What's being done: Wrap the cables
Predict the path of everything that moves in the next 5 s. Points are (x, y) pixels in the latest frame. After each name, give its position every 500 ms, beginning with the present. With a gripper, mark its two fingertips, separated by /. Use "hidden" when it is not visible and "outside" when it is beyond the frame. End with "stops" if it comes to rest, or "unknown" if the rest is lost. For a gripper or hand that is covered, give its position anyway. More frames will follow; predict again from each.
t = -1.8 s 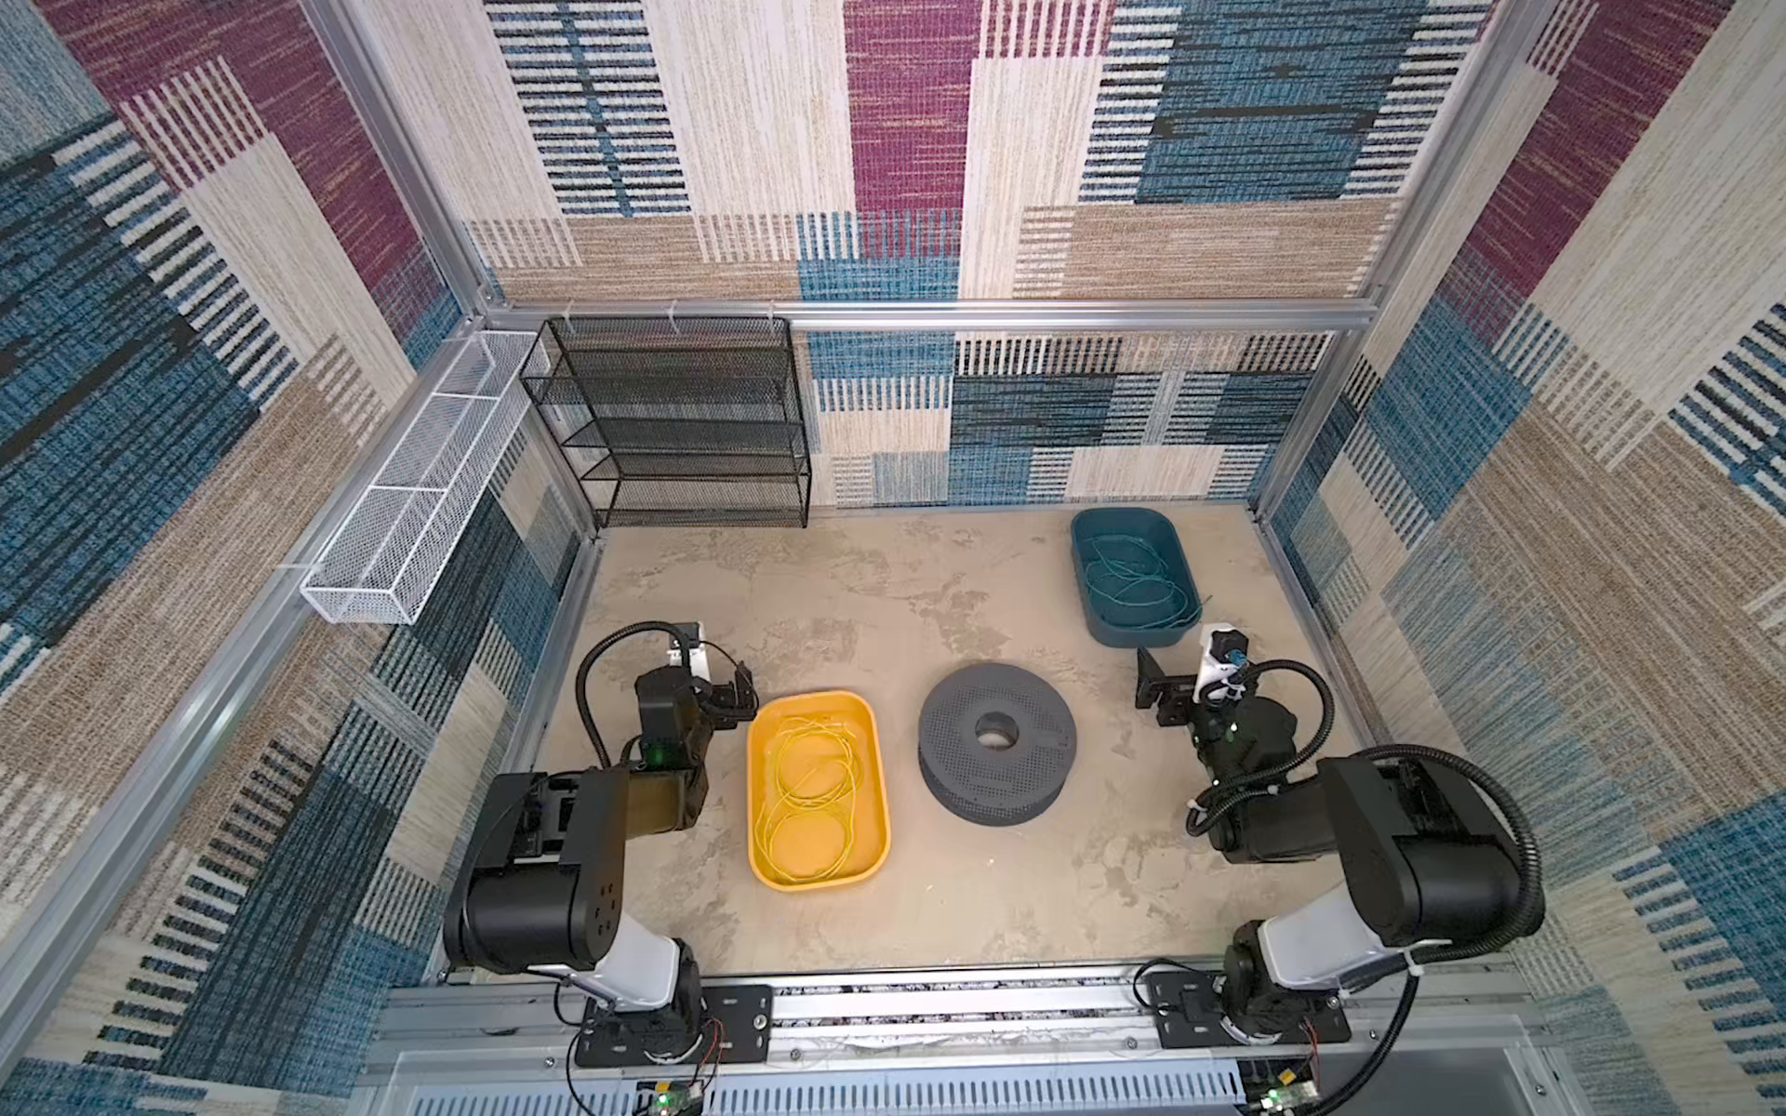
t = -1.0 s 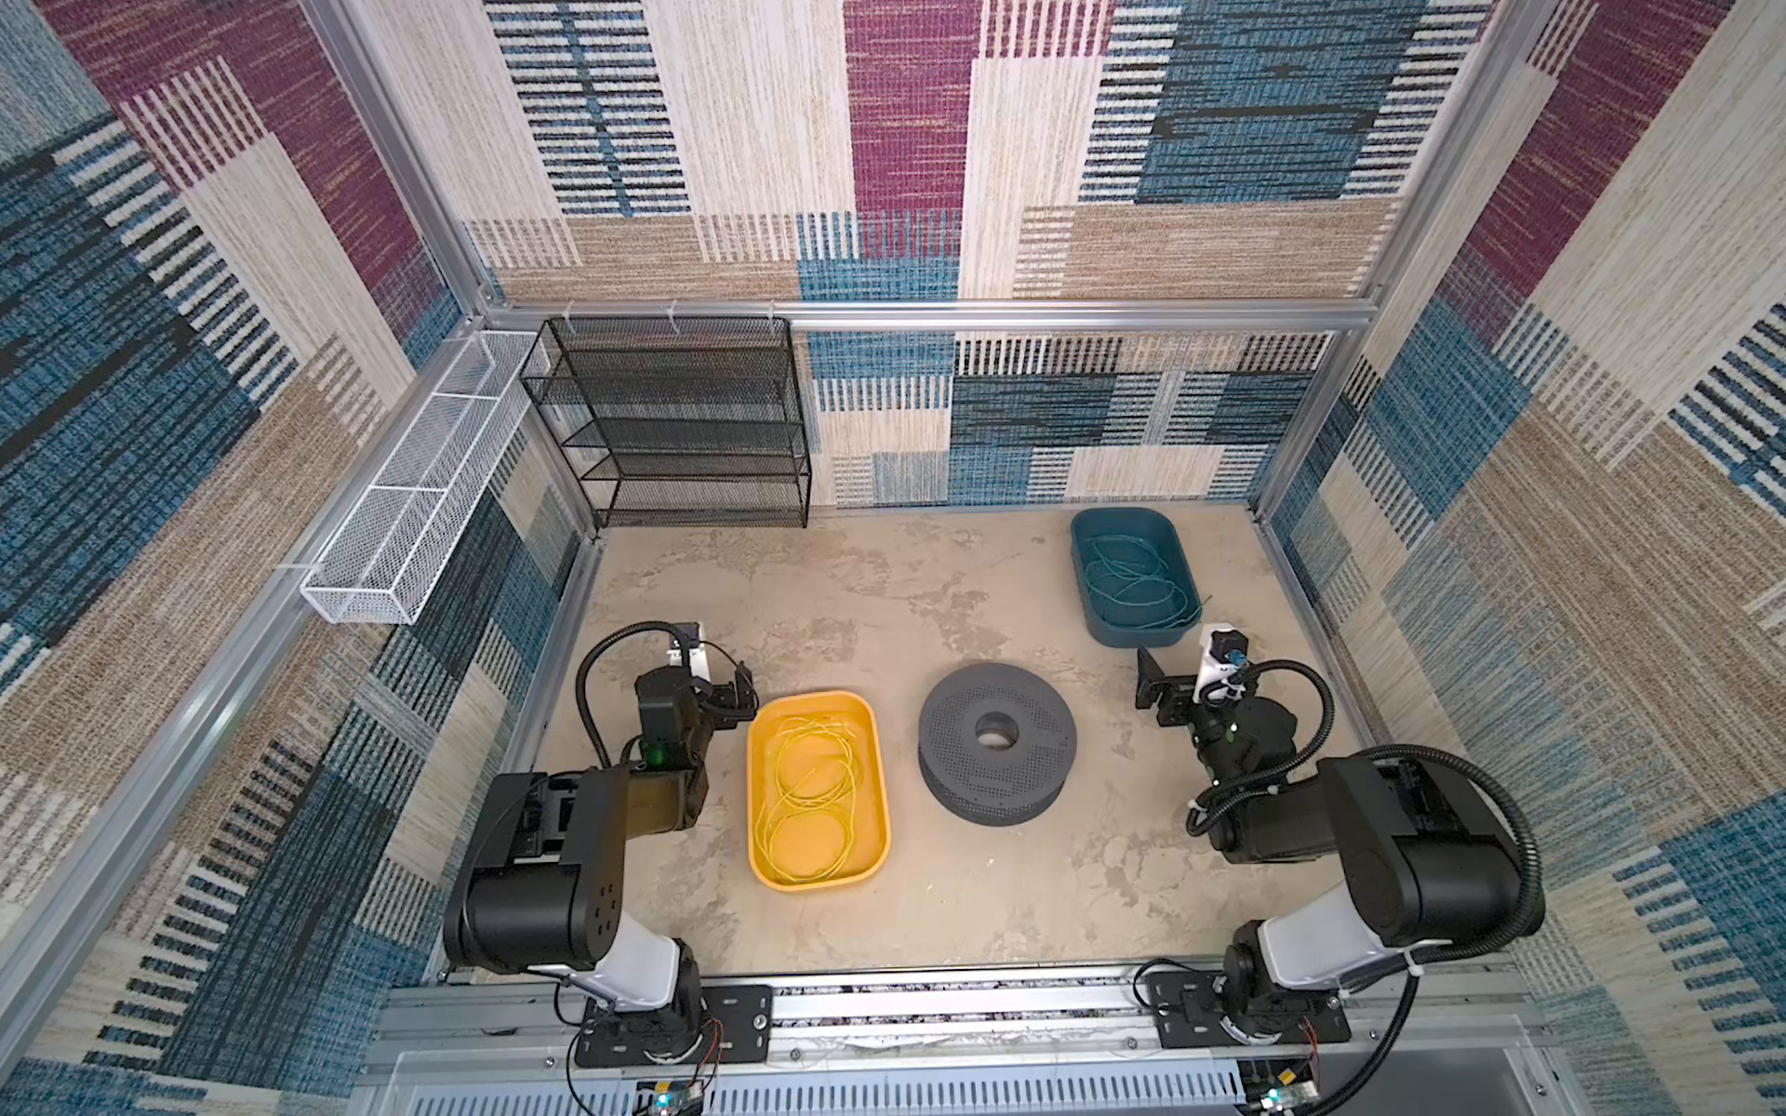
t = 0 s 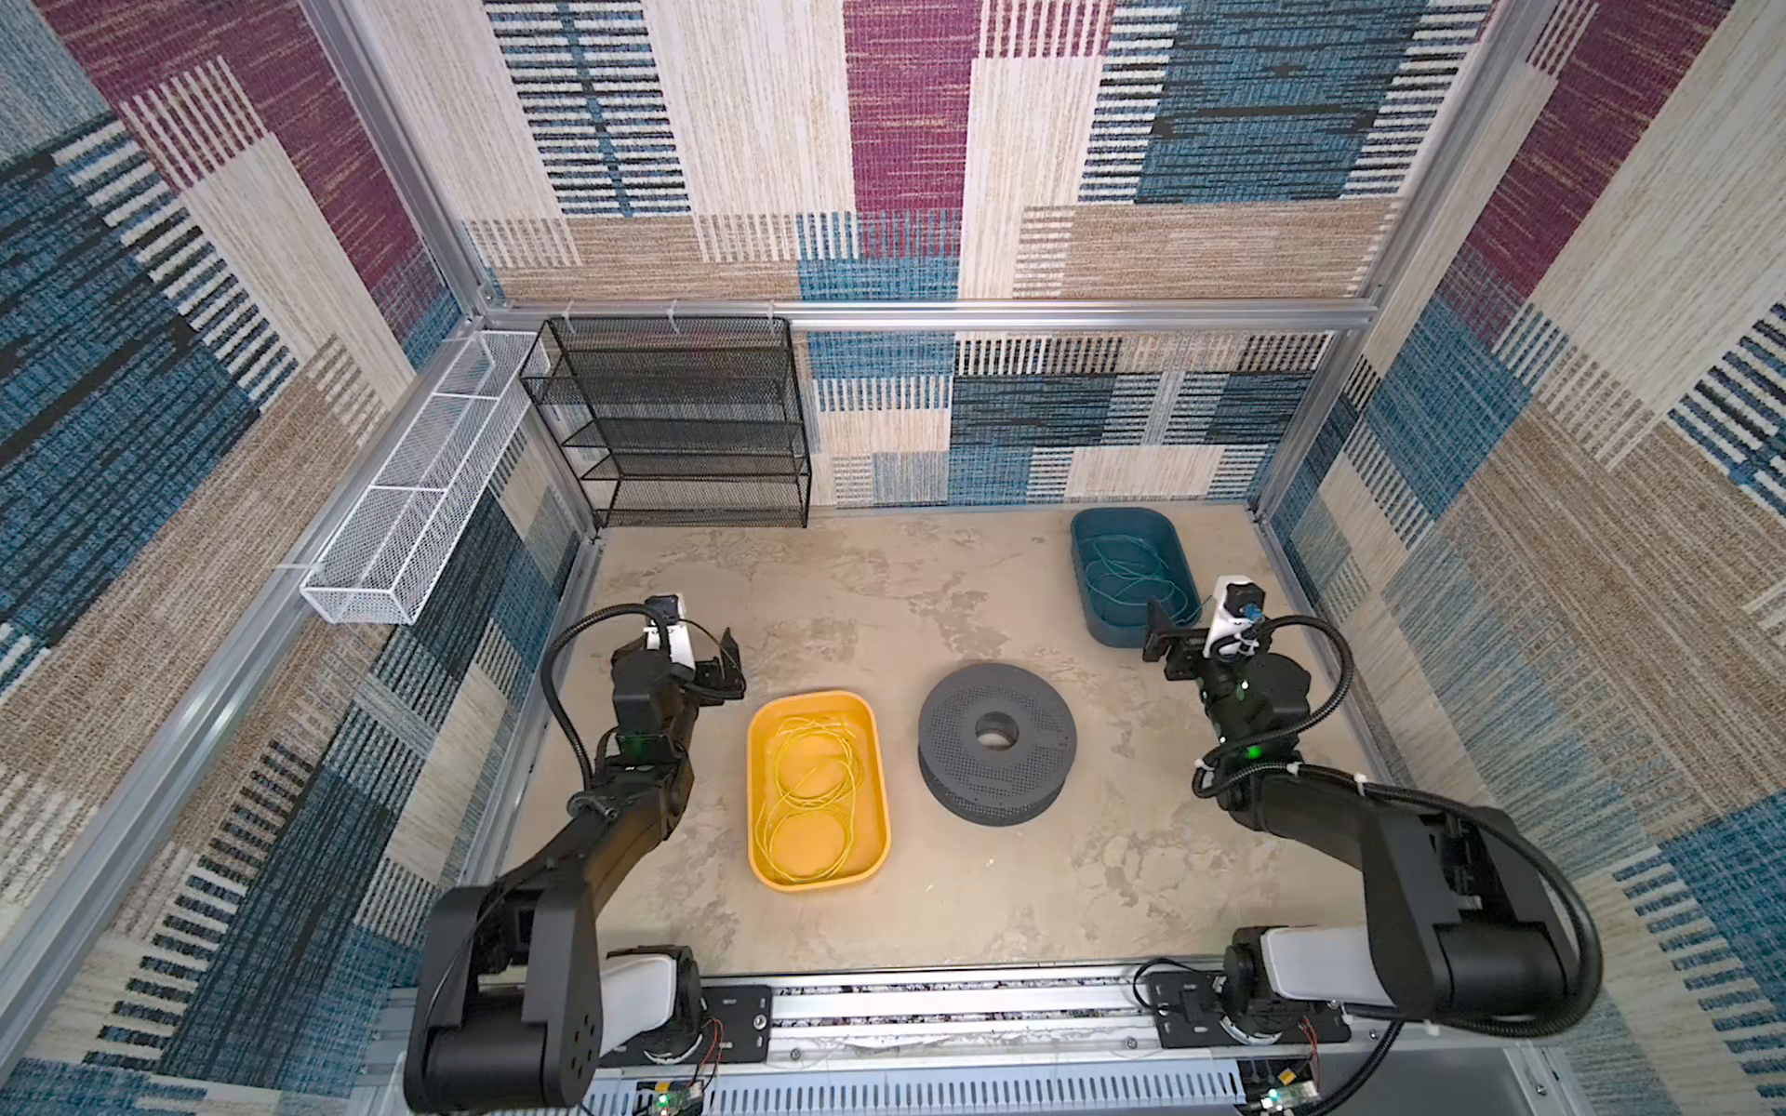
yellow plastic bin: (818, 790) (818, 790) (818, 790) (818, 790) (818, 790) (814, 716) (840, 621) (904, 570) (921, 583) stops
yellow cable: (812, 773) (812, 773) (812, 773) (812, 773) (812, 773) (812, 702) (843, 617) (911, 576) (929, 588) stops
yellow cable: (807, 829) (807, 829) (807, 829) (807, 829) (807, 829) (817, 757) (851, 663) (913, 607) (929, 602) stops
robot's left gripper: (653, 638)/(727, 635) (624, 693)/(675, 646) (726, 826)/(767, 798) (725, 775)/(761, 759) (744, 762)/(760, 757) (743, 752)/(746, 751) (774, 591)/(777, 591) (854, 533)/(857, 533) (872, 559)/(880, 558) (851, 557)/(879, 557) (875, 678)/(898, 682)
robot's right gripper: (1150, 602)/(1223, 600) (1160, 572)/(1205, 594) (1076, 675)/(1115, 686) (1085, 702)/(1124, 713) (1079, 696)/(1122, 706) (1078, 682)/(1121, 691) (1085, 681)/(1129, 693) (1088, 684)/(1133, 697) (1093, 685)/(1138, 700) (1088, 691)/(1132, 705) (1076, 707)/(1121, 719)

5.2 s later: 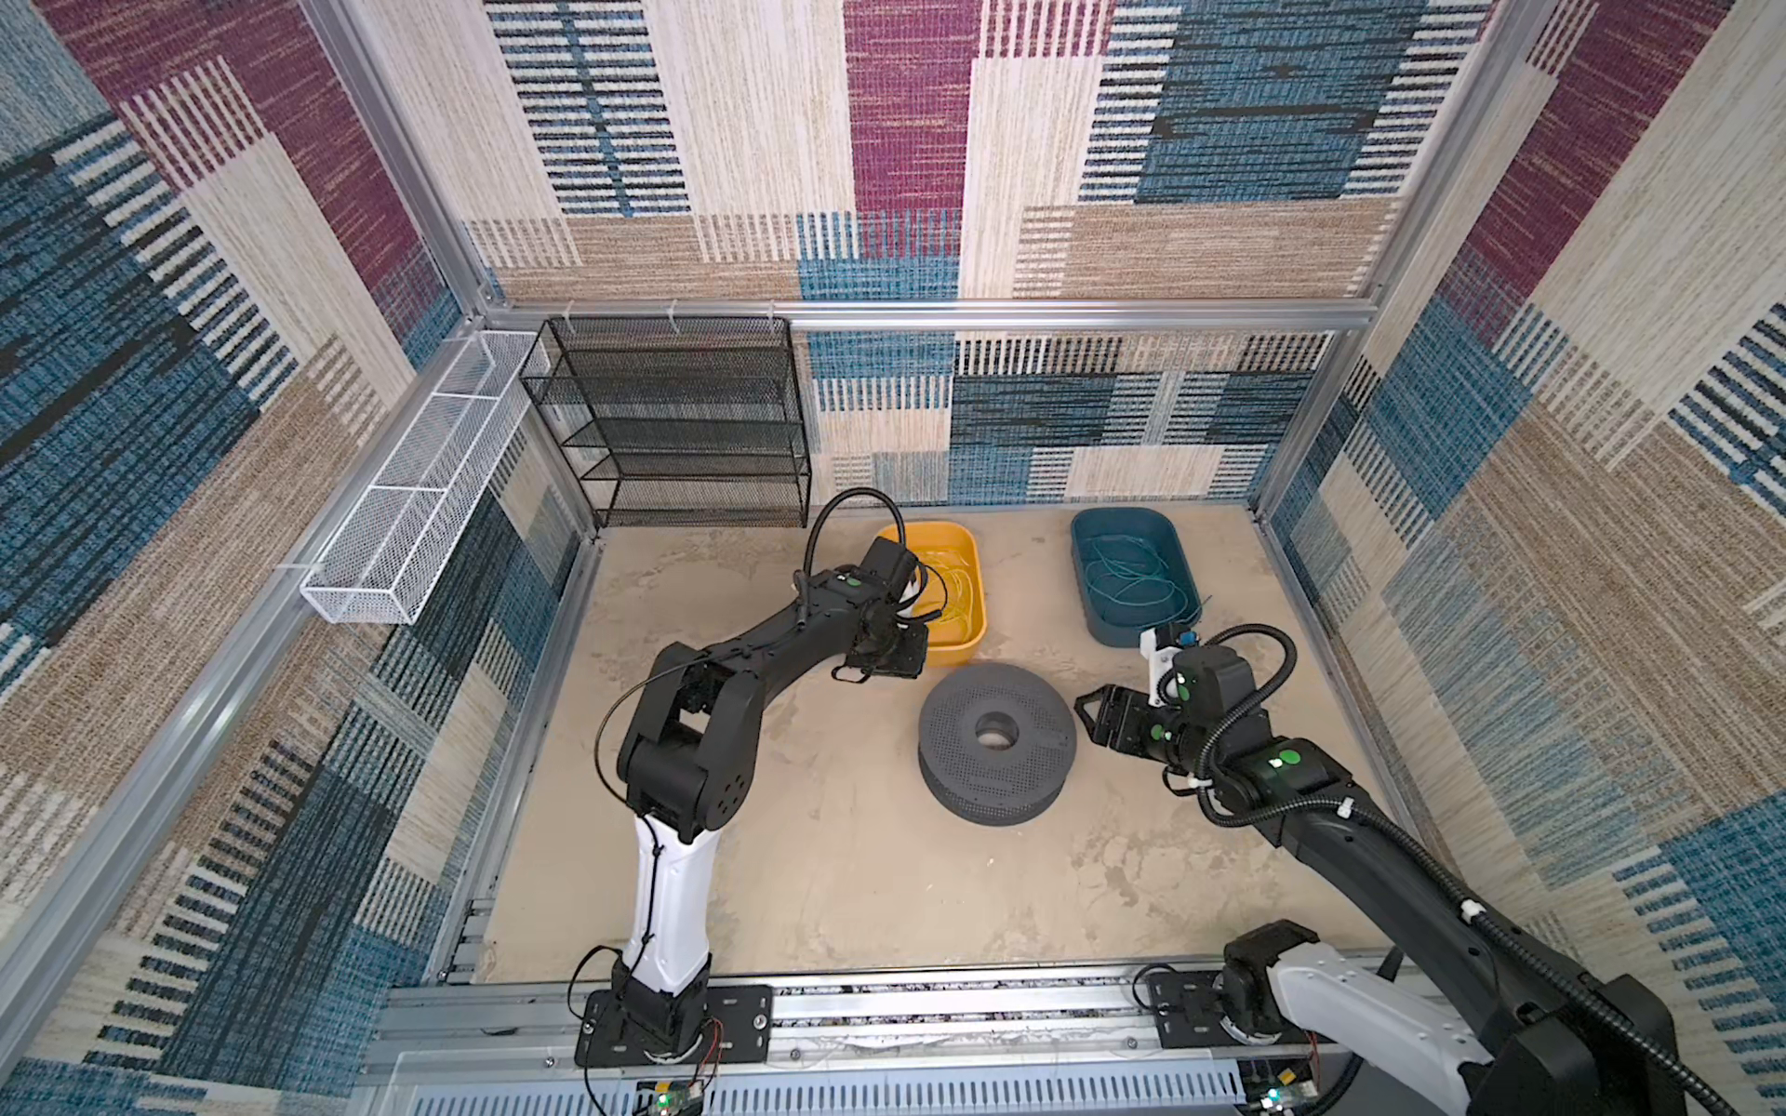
dark gray spool: (996, 742) (996, 742) (996, 742) (996, 742) (970, 742) (905, 747) stops
yellow cable: (935, 589) (943, 567) (941, 558) stops
robot's left gripper: (899, 666)/(920, 668) (910, 635)/(933, 636) (905, 625)/(929, 626) (853, 676)/(891, 674) (809, 704)/(849, 700) (773, 699)/(816, 693) (763, 697)/(809, 689) (767, 792)/(801, 778) (780, 797)/(812, 783) (795, 814)/(828, 803) (800, 819)/(832, 803)
robot's right gripper: (1076, 705)/(1120, 716) (1087, 710)/(1132, 722) (1087, 717)/(1133, 730) (1051, 707)/(1095, 716) (1006, 743)/(1041, 752) (930, 735)/(967, 742) (967, 619)/(1017, 628) (982, 646)/(1027, 649) (972, 667)/(1014, 670) (994, 670)/(1041, 671) (941, 630)/(980, 626)

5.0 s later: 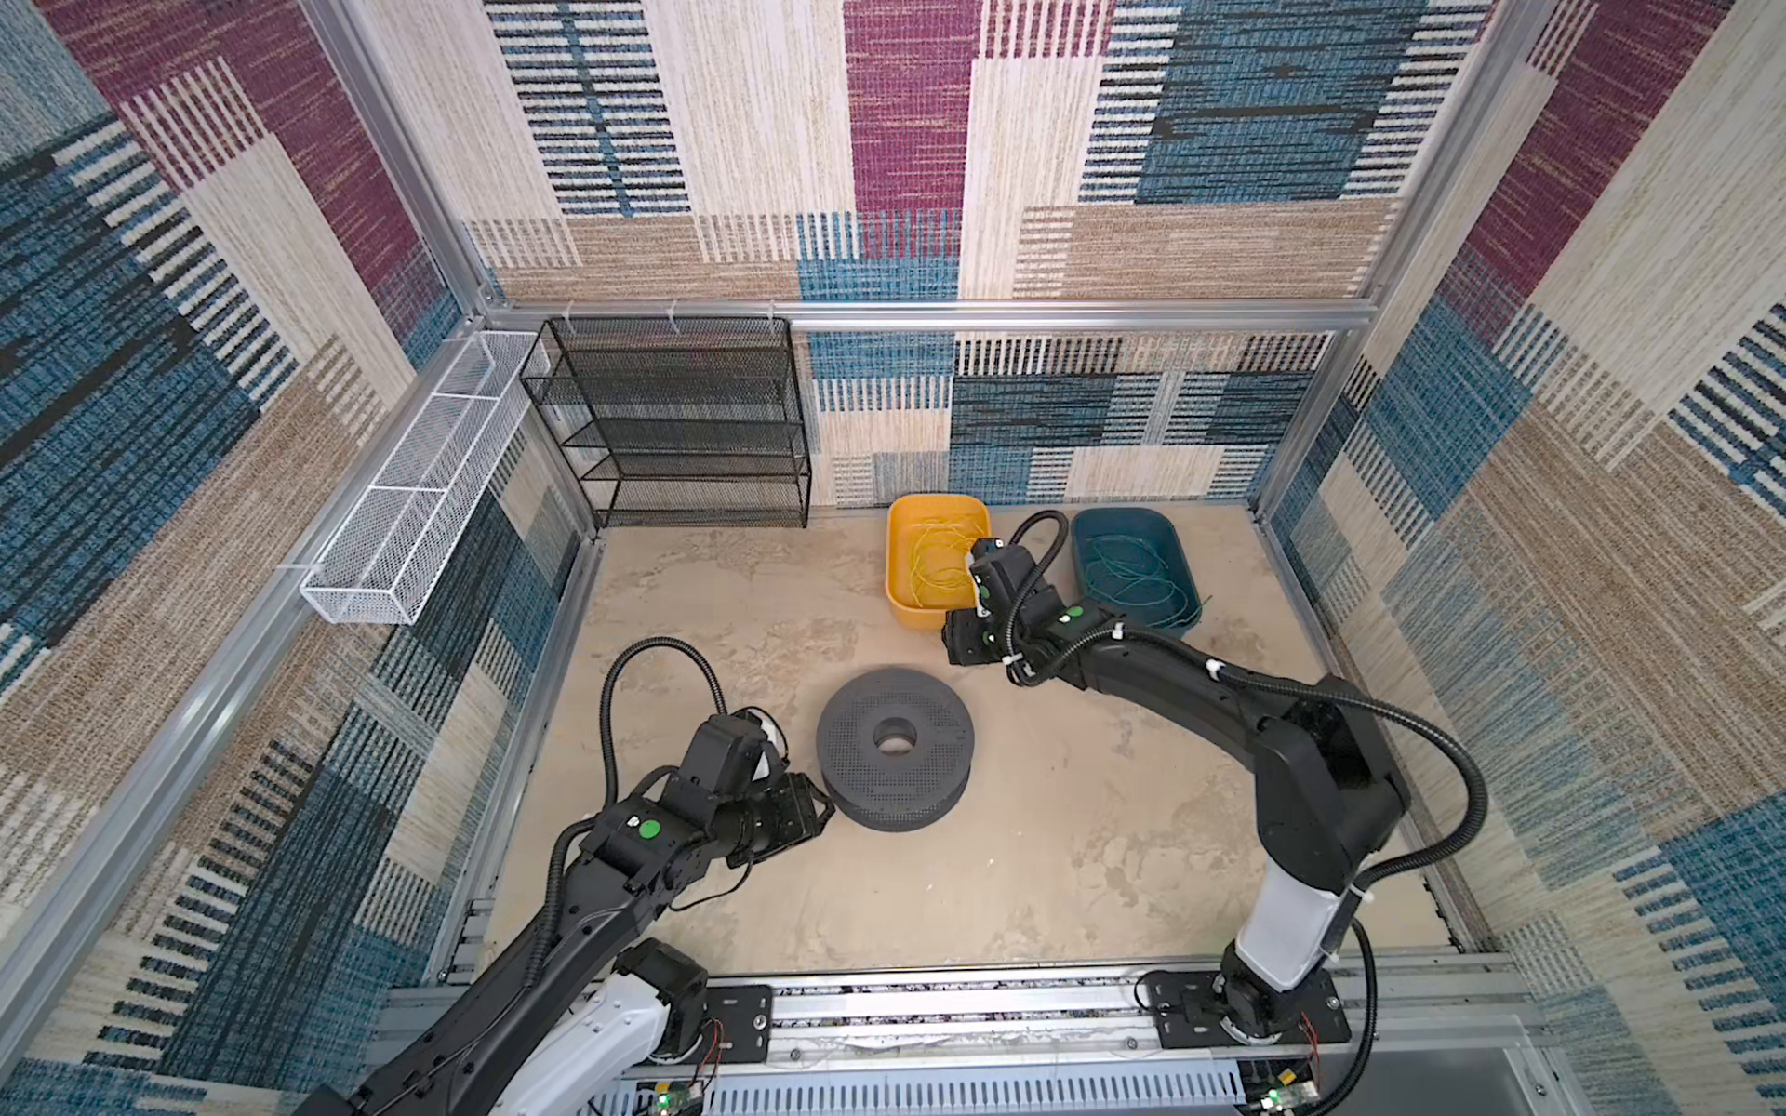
yellow cable: (943, 566) (943, 566) (943, 566) (943, 566) (941, 569) (939, 556) (936, 552) (941, 578) (946, 621) (946, 652) (943, 668)
robot's left gripper: (800, 821)/(832, 806) (795, 759)/(827, 743) (797, 743)/(829, 727) (797, 740)/(829, 724) (790, 737)/(822, 721) (773, 727)/(807, 713) (772, 727)/(807, 714) (774, 718)/(815, 704) (846, 650)/(880, 637) (903, 652)/(929, 641) (921, 668)/(921, 668)
robot's right gripper: (945, 635)/(985, 632) (910, 565)/(938, 563) (896, 569)/(918, 569) (903, 568)/(908, 568) (902, 538)/(905, 539) (904, 514)/(907, 514) (896, 499)/(899, 499) (900, 516)/(901, 516) (914, 605)/(915, 604) (911, 631)/(913, 631) (913, 626)/(914, 626)

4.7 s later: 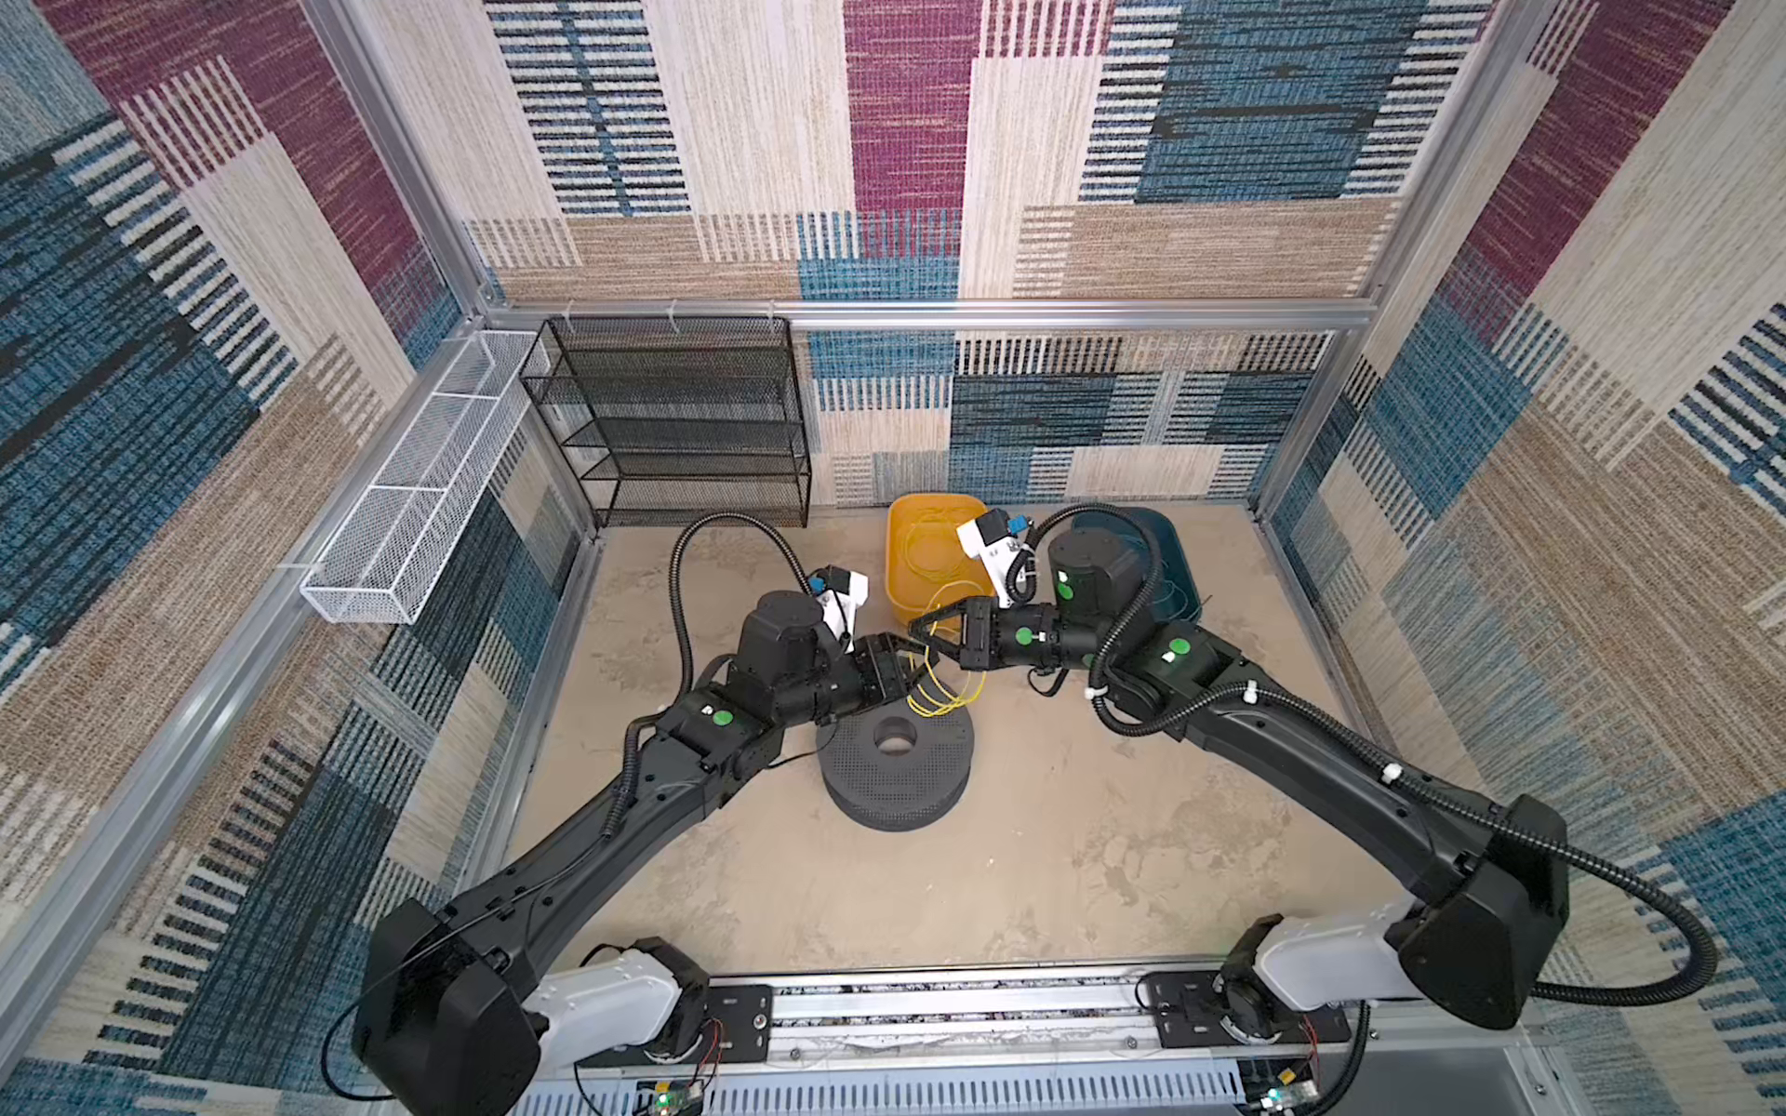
yellow cable: (946, 664) (941, 670) (935, 677) (934, 679) (937, 674) (920, 631) (923, 622) (933, 625) (940, 624) (939, 605) (949, 603)
robot's left gripper: (914, 664)/(936, 655) (906, 678)/(907, 677) (874, 723)/(875, 723) (887, 743)/(887, 743) (892, 731)/(893, 731) (887, 659)/(887, 659) (863, 670)/(864, 670) (889, 668)/(890, 668) (896, 673)/(896, 673) (897, 675)/(899, 674) (819, 670)/(866, 667)
robot's right gripper: (910, 629)/(911, 629) (917, 588)/(919, 588) (1016, 431)/(1017, 432) (1068, 407)/(1069, 408) (1045, 399)/(1050, 406) (1105, 409)/(1135, 441) (1112, 458)/(1140, 487) (922, 620)/(929, 625) (874, 634)/(884, 641) stops

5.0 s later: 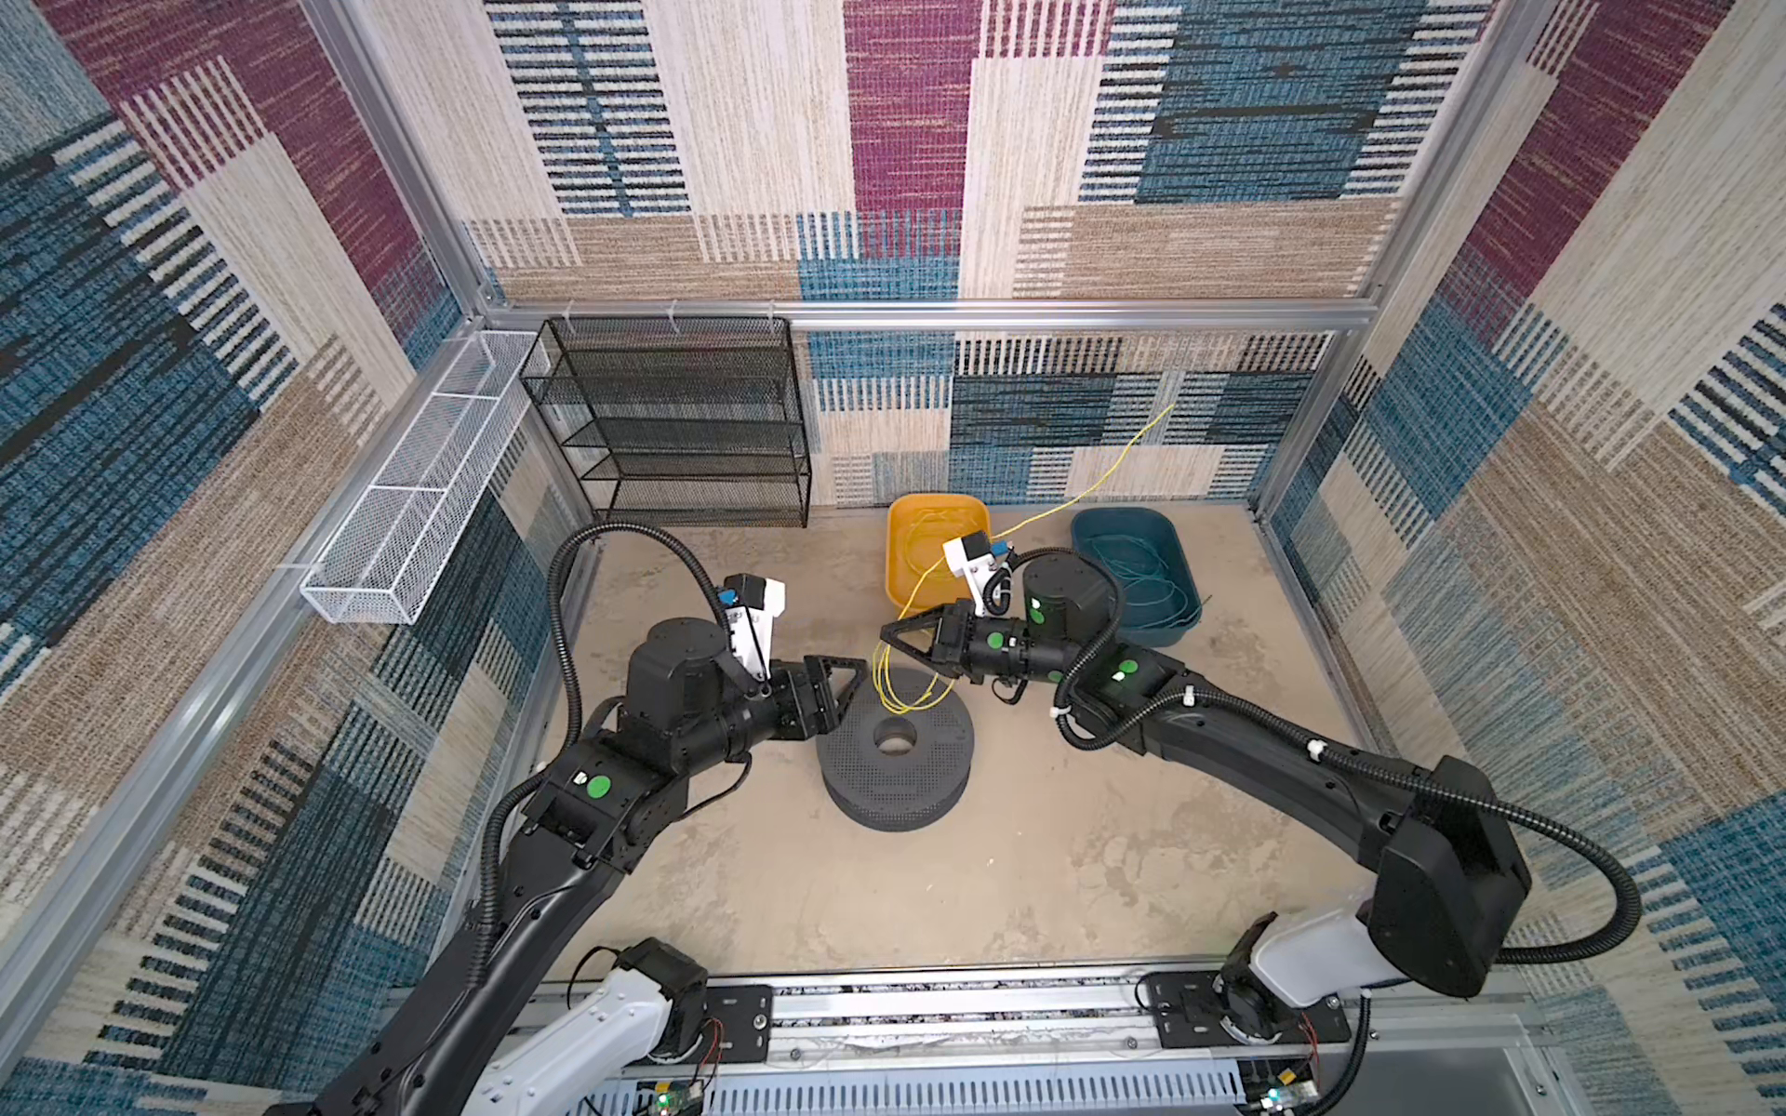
yellow cable: (949, 603) (945, 601) (934, 601) (930, 564) (932, 547) (932, 587) (933, 630) (938, 644) (985, 650) (1010, 647) (1009, 648)
robot's left gripper: (819, 670)/(866, 667) (852, 683)/(880, 674) (864, 683)/(881, 677) (850, 689)/(851, 689) (851, 719)/(852, 719) (861, 712)/(861, 712) (868, 714)/(868, 714) (884, 688)/(885, 688) (938, 684)/(938, 684) (961, 683)/(962, 683) (963, 697)/(964, 697)
robot's right gripper: (881, 635)/(882, 636) (885, 640)/(887, 641) (858, 638)/(859, 639) (865, 576)/(866, 577) (971, 432)/(972, 433) (980, 420)/(981, 422) (1000, 444)/(1016, 467) (1058, 523)/(1091, 552) (1100, 535)/(1144, 564) (991, 638)/(1016, 658) (962, 623)/(981, 641)

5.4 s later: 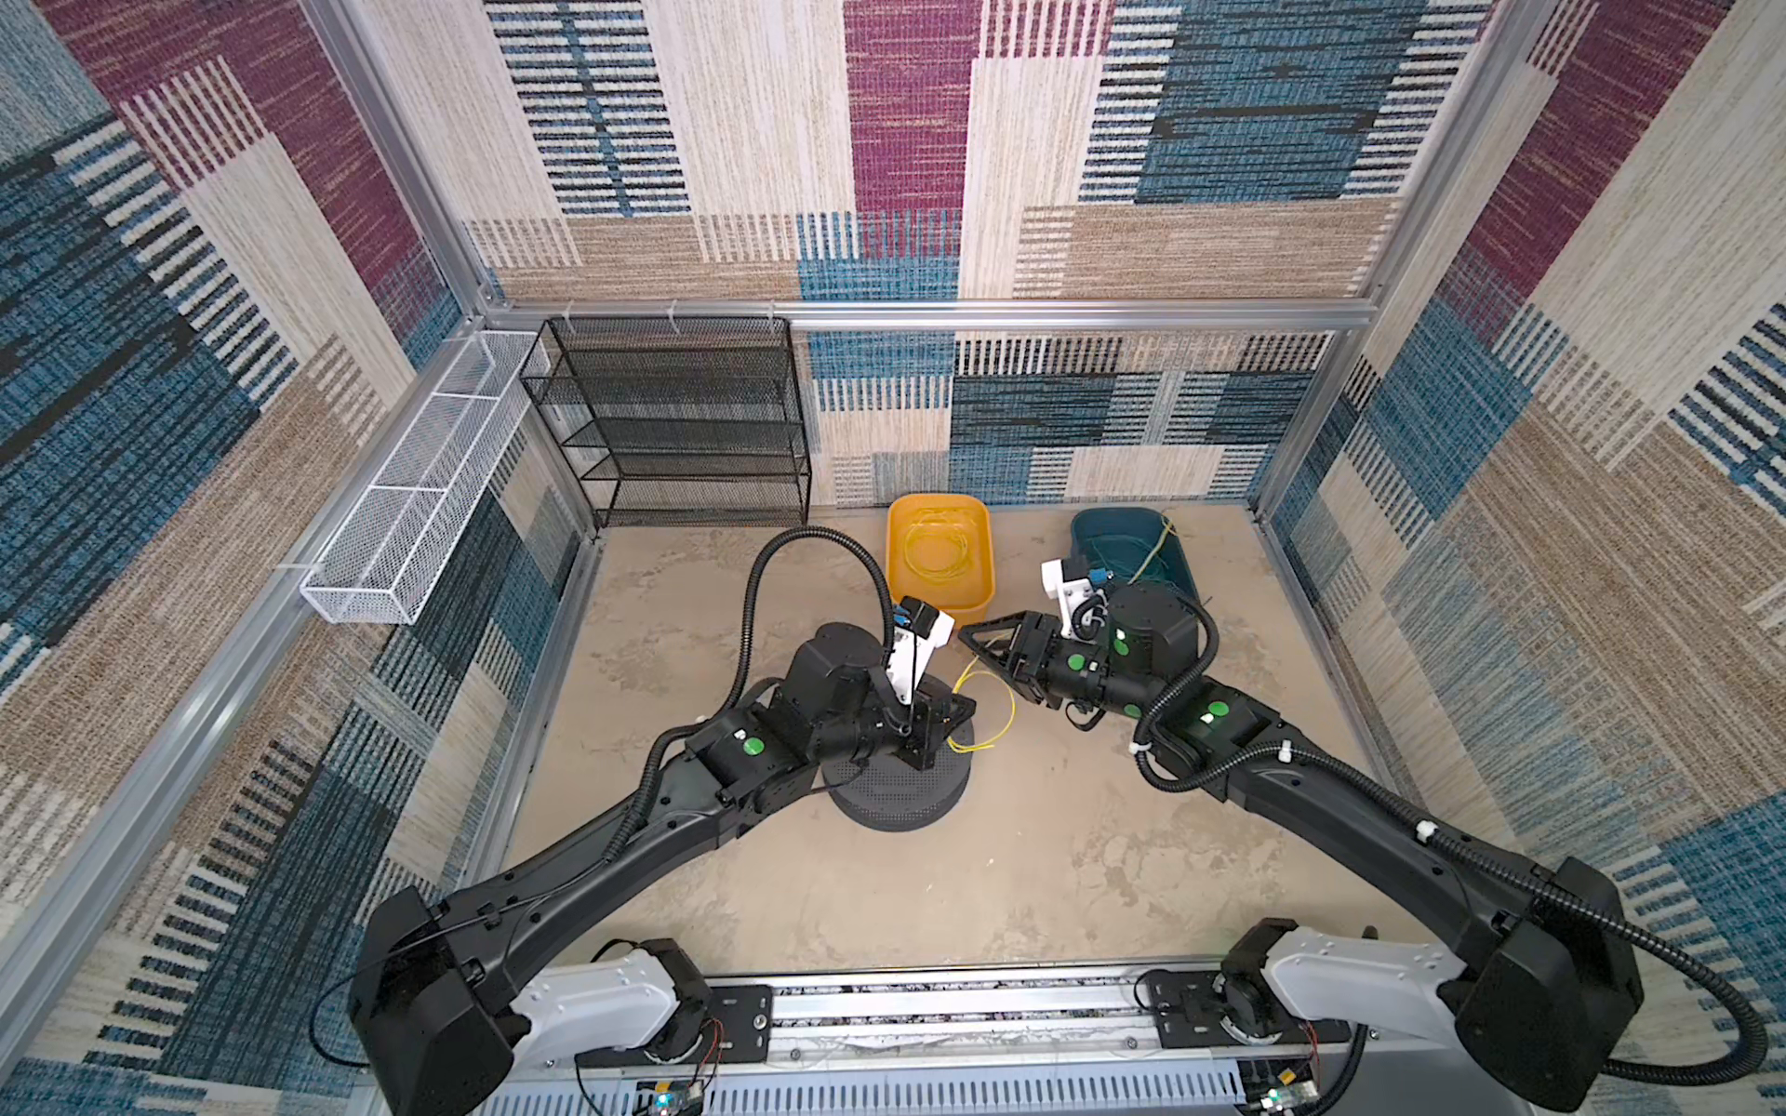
yellow cable: (1013, 650) (1030, 608) (1024, 625) (1024, 625) (1024, 622) (1021, 622) (1021, 613) (1042, 583) (1049, 563) stops
robot's left gripper: (973, 707)/(974, 707) (951, 702)/(992, 730) (911, 687)/(945, 704) (949, 686)/(964, 693) (965, 696)/(969, 697) (948, 695)/(973, 707) (956, 706)/(957, 706) (917, 718)/(918, 718) (881, 741)/(882, 741) (898, 772)/(899, 773) (909, 794)/(910, 795)
robot's right gripper: (960, 634)/(973, 650) (969, 634)/(970, 636) (967, 637)/(968, 638) (962, 646)/(963, 647) (957, 650)/(958, 651) (956, 648)/(956, 649) (961, 637)/(962, 638) (1016, 550)/(1016, 552) (1069, 503)/(1070, 505) (1049, 483)/(1050, 485) (1057, 496)/(1063, 508)

